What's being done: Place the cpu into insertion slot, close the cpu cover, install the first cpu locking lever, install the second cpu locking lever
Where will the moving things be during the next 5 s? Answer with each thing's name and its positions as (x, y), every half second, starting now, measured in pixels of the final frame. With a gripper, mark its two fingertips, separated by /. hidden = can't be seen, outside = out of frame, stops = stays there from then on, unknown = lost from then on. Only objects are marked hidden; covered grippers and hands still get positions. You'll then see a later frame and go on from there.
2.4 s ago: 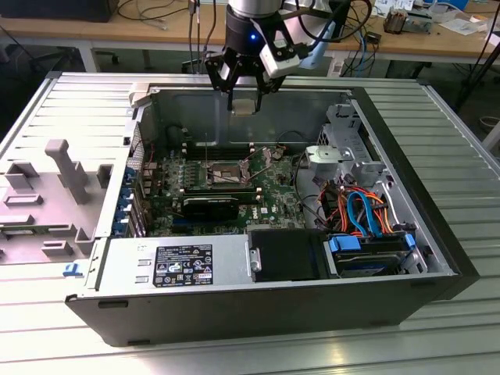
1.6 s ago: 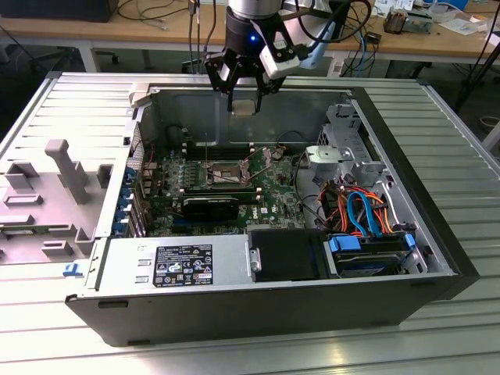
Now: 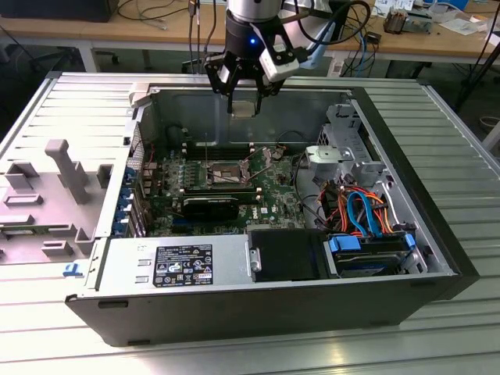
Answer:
silver cpu chip: (243, 109) (243, 110) (243, 110) (243, 111) (243, 111) (242, 113) (242, 114) (242, 115) (240, 117) stops
gripper: (255, 111)/(231, 110) (255, 111)/(231, 111) (255, 112)/(231, 111) (255, 112)/(231, 111) (255, 113)/(231, 112) (255, 113)/(231, 112) (255, 114)/(231, 113) (254, 115)/(231, 114) (251, 118)/(228, 117) stops

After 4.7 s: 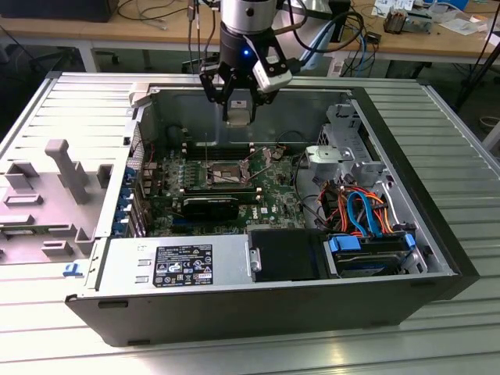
silver cpu chip: (239, 118) (238, 119) (237, 121) (236, 123) (234, 127) (234, 129) (234, 132) (233, 134) stops
gripper: (250, 119)/(227, 118) (250, 120)/(226, 120) (249, 122)/(226, 121) (247, 126)/(224, 125) (246, 128)/(223, 127) (246, 131)/(223, 130) (246, 134)/(223, 133) (245, 135)/(222, 135) (244, 137)/(220, 136) stops

